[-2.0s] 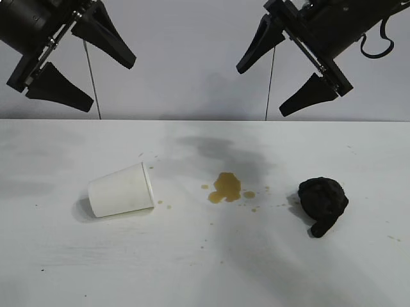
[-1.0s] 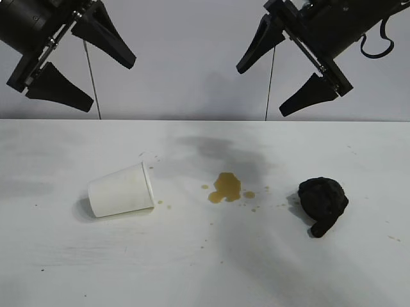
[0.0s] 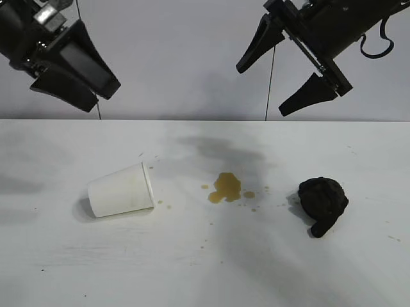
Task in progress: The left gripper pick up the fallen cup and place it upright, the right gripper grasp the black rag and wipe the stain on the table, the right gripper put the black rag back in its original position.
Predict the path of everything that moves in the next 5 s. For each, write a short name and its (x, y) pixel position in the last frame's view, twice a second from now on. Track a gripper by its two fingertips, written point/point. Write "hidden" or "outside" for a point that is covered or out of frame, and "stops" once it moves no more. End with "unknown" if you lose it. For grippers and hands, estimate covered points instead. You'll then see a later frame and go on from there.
white paper cup: (122, 191) (122, 191) (122, 191) (122, 191) (122, 191) (122, 191) (123, 192) (127, 157) (143, 97) (139, 128) (149, 149)
robot's left gripper: (102, 108)/(113, 99) (126, 106)/(128, 118) (125, 140)/(125, 163) (120, 157)/(123, 179) (132, 174)/(136, 202) (136, 190)/(142, 216) (137, 194)/(142, 214) (141, 162)/(145, 180) (161, 87)/(168, 96) (147, 120)/(151, 135) (163, 146)/(165, 160)

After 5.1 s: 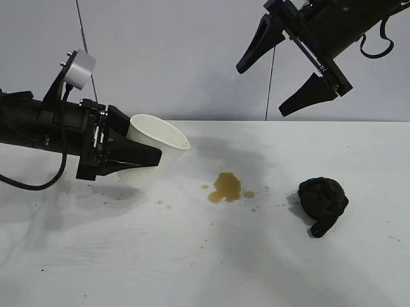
white paper cup: (152, 151) (135, 156) (123, 161) (124, 162) (126, 164) (128, 174) (128, 165) (115, 174) (108, 176) stops
robot's left gripper: (164, 144)/(166, 158) (149, 156)/(151, 170) (131, 153)/(133, 166) (133, 154)/(135, 166) (134, 154)/(136, 166) (137, 170)/(139, 181) (136, 160)/(139, 171) (135, 158)/(140, 173) (130, 86)/(136, 96) (100, 55)/(115, 48) (82, 97)/(97, 86)
robot's right gripper: (249, 82)/(275, 108) (249, 82)/(275, 108) (249, 82)/(275, 108) (238, 83)/(265, 110) (237, 86)/(265, 112) (241, 90)/(269, 114) (242, 91)/(270, 115) (242, 91)/(270, 115) (242, 91)/(270, 115) (261, 111)/(291, 126) (287, 129)/(317, 135)

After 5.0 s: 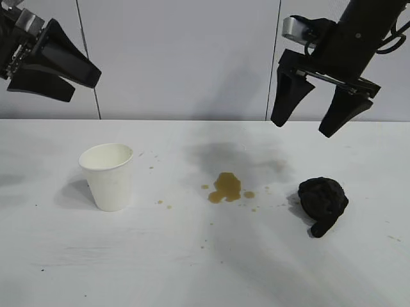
black rag: (323, 203) (323, 203) (323, 203) (323, 203) (323, 203) (317, 205) (265, 201) (200, 186) (174, 193) (169, 193) (213, 185)
robot's right gripper: (287, 129)/(317, 135) (294, 144)/(323, 141) (321, 181)/(354, 174) (317, 175)/(350, 168) (305, 195)/(339, 191) (316, 196)/(324, 195) (262, 179)/(265, 179) (201, 162)/(203, 163) (178, 169)/(180, 169) (164, 183)/(166, 183) (221, 171)/(223, 171)

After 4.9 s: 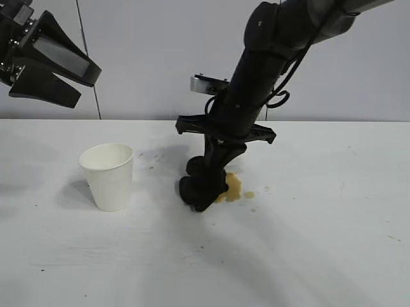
black rag: (203, 183) (242, 191) (241, 186) (227, 196) (214, 206) (209, 226) (223, 217) (246, 195) (300, 193) (306, 194) (306, 194)
robot's left gripper: (86, 101)/(98, 86) (87, 101)/(98, 84) (91, 96)/(101, 77) (91, 96)/(101, 77) (91, 96)/(101, 77) (91, 96)/(101, 76) (92, 96)/(100, 76) (92, 96)/(100, 76) (92, 96)/(100, 76) (92, 96)/(100, 76) (85, 93)/(103, 72)
robot's right gripper: (208, 173)/(210, 173) (248, 178)/(250, 178) (241, 164)/(243, 164) (225, 198)/(227, 198) (211, 186)/(213, 185) (202, 215)/(204, 214) (218, 209)/(220, 208) (243, 191)/(245, 190) (302, 191)/(304, 190) (282, 157)/(315, 152) (269, 100)/(304, 112)

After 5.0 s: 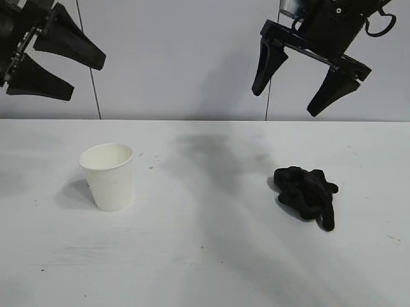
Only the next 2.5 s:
robot's left gripper: (84, 92)/(103, 71) (104, 96)/(123, 65) (107, 93)/(124, 58) (136, 83)/(155, 49) stops
robot's right gripper: (267, 99)/(302, 111) (240, 79)/(272, 100) (233, 72)/(263, 95) (235, 74)/(265, 96) (242, 81)/(273, 101) (243, 82)/(274, 102)

